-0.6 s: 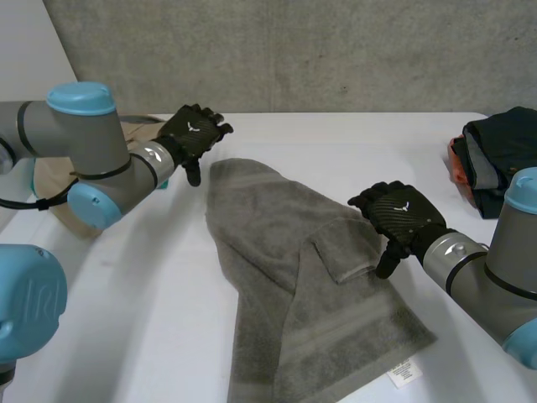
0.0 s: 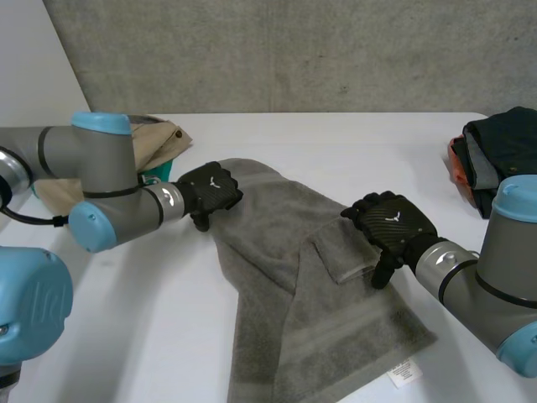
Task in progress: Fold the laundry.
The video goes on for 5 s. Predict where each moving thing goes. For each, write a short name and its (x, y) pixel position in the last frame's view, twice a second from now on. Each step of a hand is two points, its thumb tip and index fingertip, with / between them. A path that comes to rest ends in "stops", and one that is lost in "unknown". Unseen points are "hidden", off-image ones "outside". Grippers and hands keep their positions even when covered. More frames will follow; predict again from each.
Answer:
grey towel: (302, 290) (294, 272) (286, 254) (279, 237) (270, 222) (273, 222) (289, 229) (287, 213) (286, 200) (287, 203) (288, 205)
left robot hand: (204, 228)/(240, 196) (204, 217)/(234, 188) (205, 205)/(228, 179) (206, 193)/(222, 170) (230, 129)/(246, 100) (223, 160)/(237, 136) (209, 230)/(221, 210) (209, 247)/(224, 218) (201, 251)/(221, 214) (173, 216)/(200, 183) (176, 233)/(202, 206)
right robot hand: (378, 285)/(342, 214) (380, 244)/(353, 173) (382, 203)/(363, 132) (383, 162)/(373, 92) (347, 299)/(340, 238) (359, 253)/(354, 224) (404, 202)/(388, 181) (403, 219)/(387, 198) (404, 234)/(388, 214) (411, 243)/(395, 223) (415, 247)/(398, 226)

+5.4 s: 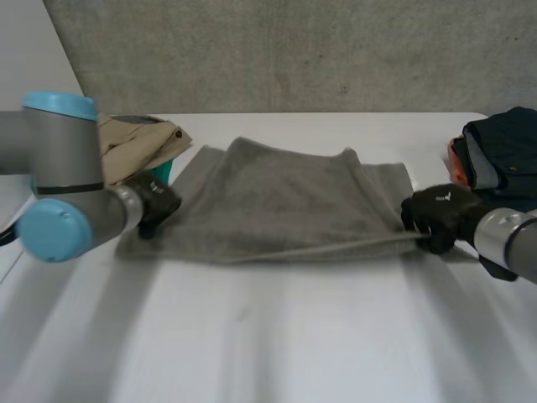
grey towel: (284, 207) (298, 230) (273, 84) (282, 201) (284, 203) (284, 204) (286, 205) (292, 226) (304, 218) (312, 124) (315, 35)
left robot hand: (149, 234)/(171, 212) (148, 196)/(166, 176) (149, 74)/(159, 59) (168, 238)/(183, 204) (114, 263)/(146, 217) (129, 259)/(156, 218) (131, 249)/(151, 227) (127, 254)/(147, 235) (130, 251)/(148, 236) outside outside
right robot hand: (432, 249)/(409, 228) (440, 217)/(415, 199) (460, 65)/(447, 39) (419, 233)/(403, 214) (423, 240)/(406, 220) (422, 245)/(404, 225) (424, 245)/(406, 225) (439, 255)/(415, 237) (451, 273)/(421, 259) outside (493, 11)/(482, 0)

